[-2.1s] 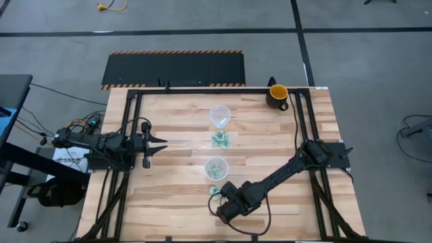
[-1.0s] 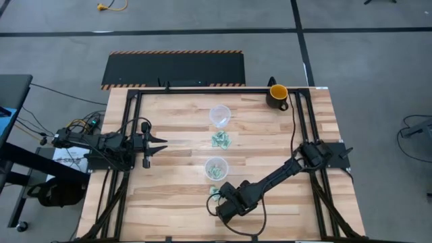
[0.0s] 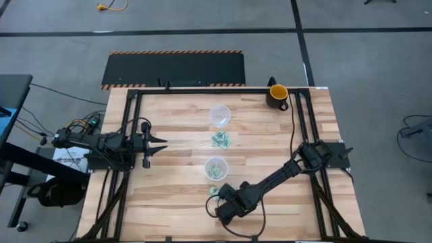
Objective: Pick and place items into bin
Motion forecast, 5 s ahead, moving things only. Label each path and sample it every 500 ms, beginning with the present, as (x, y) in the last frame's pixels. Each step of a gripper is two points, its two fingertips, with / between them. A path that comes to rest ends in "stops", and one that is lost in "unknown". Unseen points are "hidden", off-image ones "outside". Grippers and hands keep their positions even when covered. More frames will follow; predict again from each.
robot's right gripper: (231, 208)/(234, 204) (232, 215)/(235, 210) (229, 204)/(232, 200) (232, 210)/(234, 204) (237, 211)/(238, 204) (238, 210)/(238, 208) (239, 207)/(239, 207) (227, 185)/(227, 185) (217, 166)/(217, 166) (219, 164)/(219, 161) (225, 177)/(225, 173)

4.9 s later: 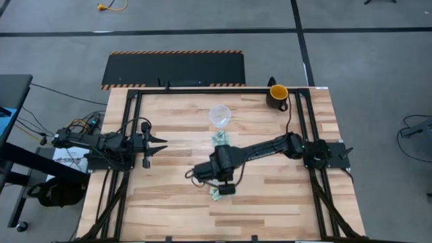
small green packet: hidden hidden hidden hidden (229, 190) (229, 190) (229, 190) (229, 190) (229, 190) (227, 187) (225, 183)
robot's right gripper: (224, 173)/(224, 169) (227, 185)/(226, 181) (232, 188)/(231, 184) (235, 187)/(235, 184) (233, 189)/(233, 185) (232, 190)/(232, 186) (232, 190)/(232, 186) (234, 187)/(233, 183) (233, 187)/(233, 187) (235, 187)/(235, 187) (235, 183)/(235, 183)

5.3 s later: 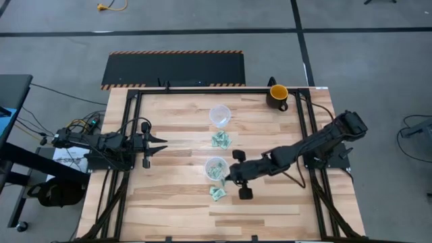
clear plastic cup: (217, 169) (217, 169) (217, 169) (217, 169) (213, 167) (208, 165) stops
small green packet: (223, 181) (217, 170) (216, 171) (216, 172) (213, 171) (208, 169) stops
robot's right gripper: (226, 179)/(226, 179) (217, 165)/(217, 165) (217, 168)/(217, 164) (222, 194)/(220, 189) (219, 201)/(218, 197) (221, 197)/(220, 193) (222, 195)/(220, 191) (222, 194)/(221, 190) (223, 193)/(223, 192) stops

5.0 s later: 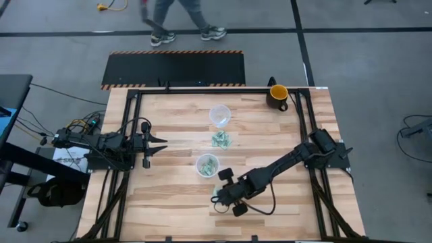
small green packet: (216, 191) (210, 185) (209, 166) stops
robot's right gripper: (223, 195)/(223, 195) (214, 183)/(214, 183) (211, 164)/(211, 164) (211, 161)/(211, 161) (212, 164)/(211, 160) (222, 178)/(221, 172) (219, 192)/(218, 186) (218, 194)/(217, 188) (219, 194)/(218, 188) (222, 194)/(222, 189) (225, 197)/(224, 191)

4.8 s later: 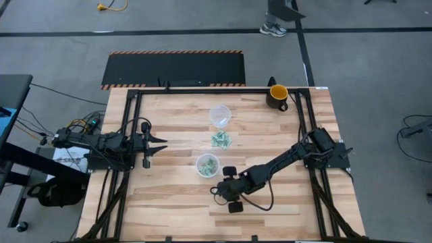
robot's right gripper: (223, 195)/(222, 190) (227, 196)/(227, 191) (228, 193)/(228, 193) (227, 197)/(227, 197) (221, 192)/(221, 192) (211, 175)/(211, 175) (209, 167)/(209, 166) (209, 168)/(208, 163) (213, 168)/(212, 162) (224, 160)/(223, 153) (253, 150)/(253, 144)

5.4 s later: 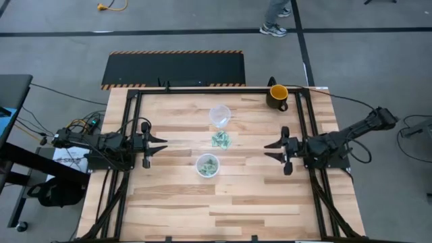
robot's left gripper: (168, 142)/(168, 146) (168, 142)/(168, 146) (168, 142)/(168, 146) (168, 142)/(168, 146) (168, 142)/(168, 146) (168, 142)/(168, 146) (168, 142)/(168, 146) (167, 141)/(167, 145) (166, 130)/(166, 134) (183, 124)/(184, 130) (196, 119)/(195, 125)

